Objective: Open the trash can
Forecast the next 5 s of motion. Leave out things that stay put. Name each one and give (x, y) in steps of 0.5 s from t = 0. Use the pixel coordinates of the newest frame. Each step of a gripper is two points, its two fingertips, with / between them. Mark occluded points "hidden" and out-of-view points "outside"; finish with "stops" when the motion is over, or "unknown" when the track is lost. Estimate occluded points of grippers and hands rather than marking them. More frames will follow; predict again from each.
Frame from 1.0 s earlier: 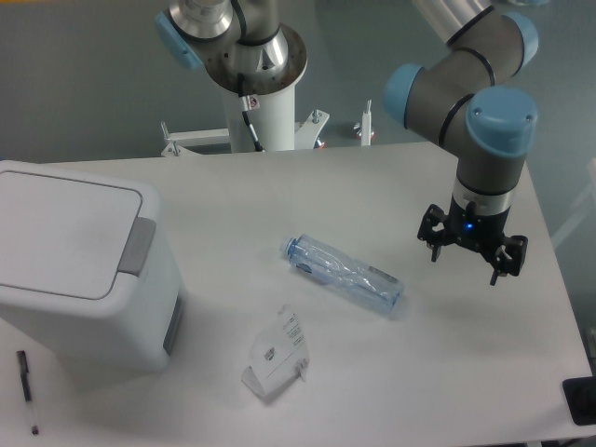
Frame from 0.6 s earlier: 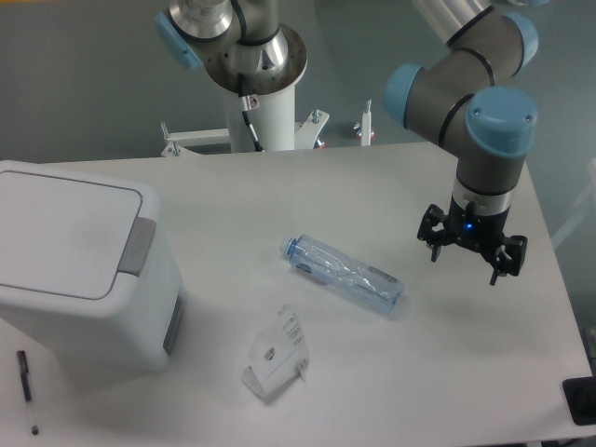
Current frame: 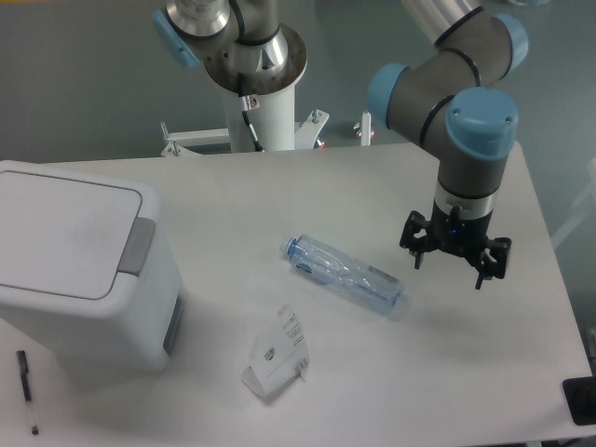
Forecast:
white trash can lid: (63, 233) (63, 233) (63, 233) (63, 233) (63, 233) (63, 233) (63, 233) (63, 233) (5, 182) (5, 186) (5, 190)
gripper: (475, 283)/(420, 265) (443, 296)/(385, 290) (408, 298)/(347, 300) (360, 292)/(292, 291) (279, 271)/(207, 264) (238, 259)/(167, 246) (220, 263)/(149, 247) (216, 269)/(146, 254) stops

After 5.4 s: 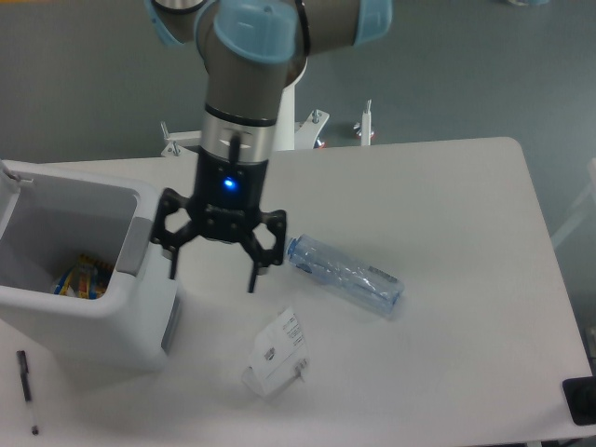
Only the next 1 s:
gripper: (239, 286)/(168, 273) (323, 308)/(256, 304) (401, 307)/(338, 305)

